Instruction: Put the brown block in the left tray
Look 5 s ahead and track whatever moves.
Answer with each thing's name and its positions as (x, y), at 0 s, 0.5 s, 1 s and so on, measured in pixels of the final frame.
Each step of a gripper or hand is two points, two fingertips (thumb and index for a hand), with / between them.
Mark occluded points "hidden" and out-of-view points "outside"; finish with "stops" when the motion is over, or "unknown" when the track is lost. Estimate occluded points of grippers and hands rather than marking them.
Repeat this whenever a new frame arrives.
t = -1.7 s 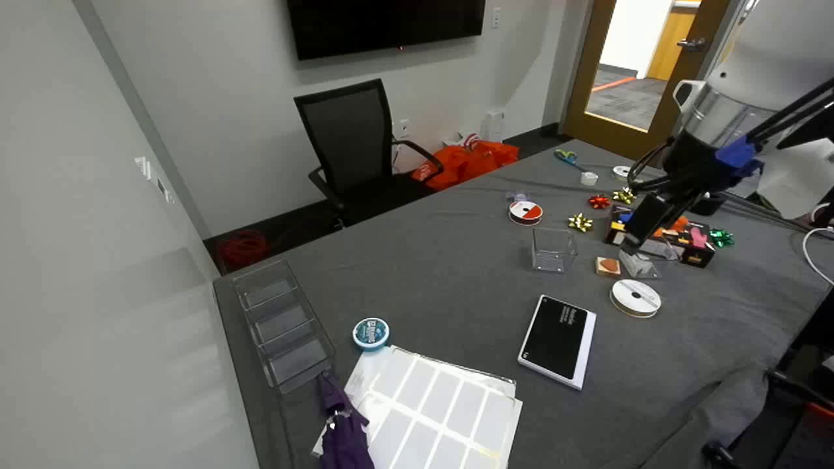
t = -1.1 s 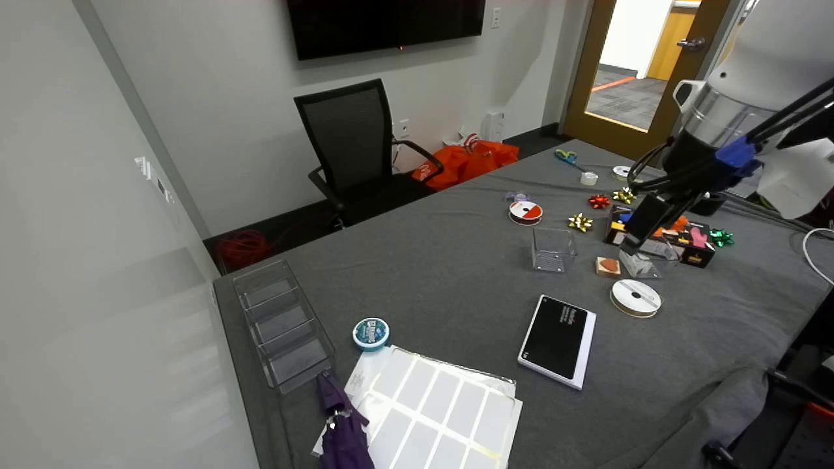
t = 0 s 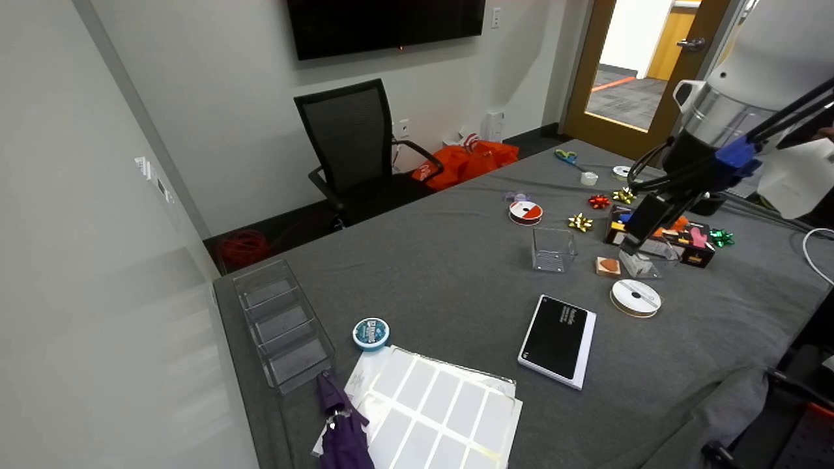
human hand: outside outside (821, 139)/(831, 151) (821, 136)/(831, 149) outside (782, 117)/(790, 129) (783, 129)/(789, 141) (784, 152)/(788, 165) (782, 166)/(785, 179) (776, 172)/(780, 184) (775, 178)/(779, 189)
gripper: (659, 222)/(628, 246) (665, 209)/(639, 235) (659, 191)/(648, 218) (655, 196)/(662, 223) (652, 191)/(664, 218) (648, 199)/(661, 223) (631, 207)/(642, 226) (619, 204)/(627, 224) (621, 215)/(626, 236) (619, 231)/(625, 253) (609, 242)/(617, 264)

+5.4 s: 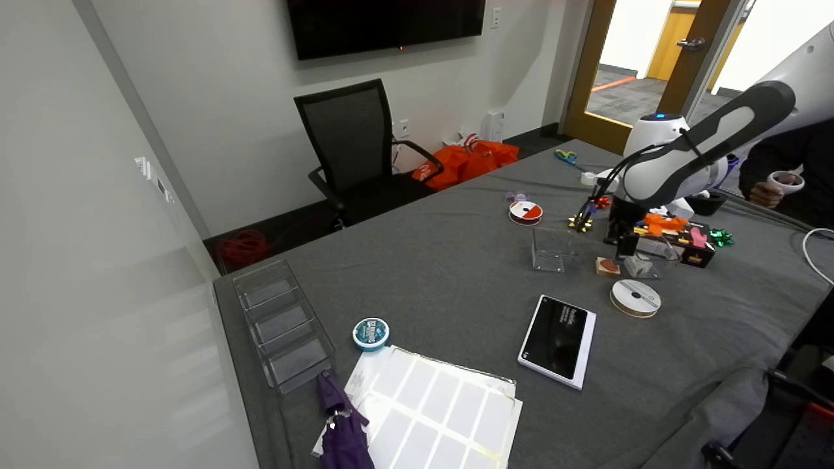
brown wooden block: (607, 267) (607, 267) (607, 267) (607, 267) (607, 267) (607, 267) (603, 263) (593, 252) (580, 242) (566, 231) (554, 244)
human hand: (777, 182)/(781, 194) outside outside outside outside outside outside outside outside (774, 94)/(779, 102) outside
gripper: (611, 240)/(619, 262) (612, 242)/(620, 264) (611, 243)/(619, 265) (610, 253)/(618, 274) (602, 263)/(606, 276) (603, 263)/(606, 275) (598, 260)/(602, 272) (589, 249)/(592, 261) (571, 239)/(571, 250) (562, 223)/(559, 233) (557, 229)/(552, 239)

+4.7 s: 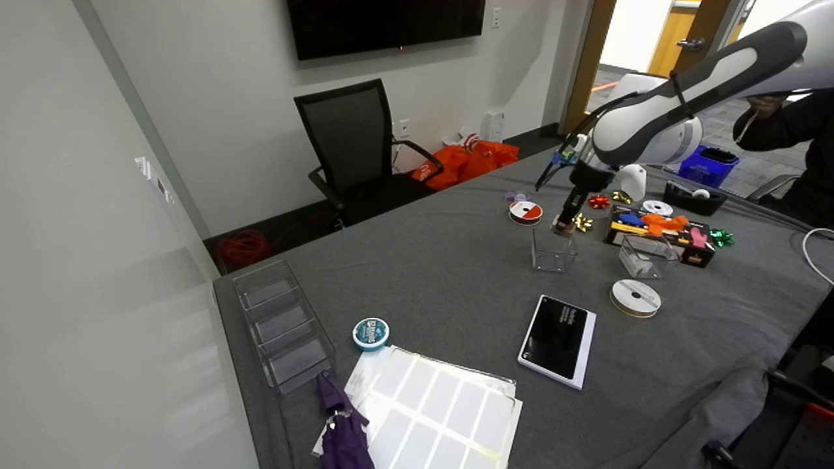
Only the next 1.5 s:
brown wooden block: (562, 228) (551, 251) (547, 260) (547, 260)
gripper: (563, 222)/(558, 231) (554, 234)/(549, 245) (554, 232)/(544, 248) (550, 230)/(542, 247)

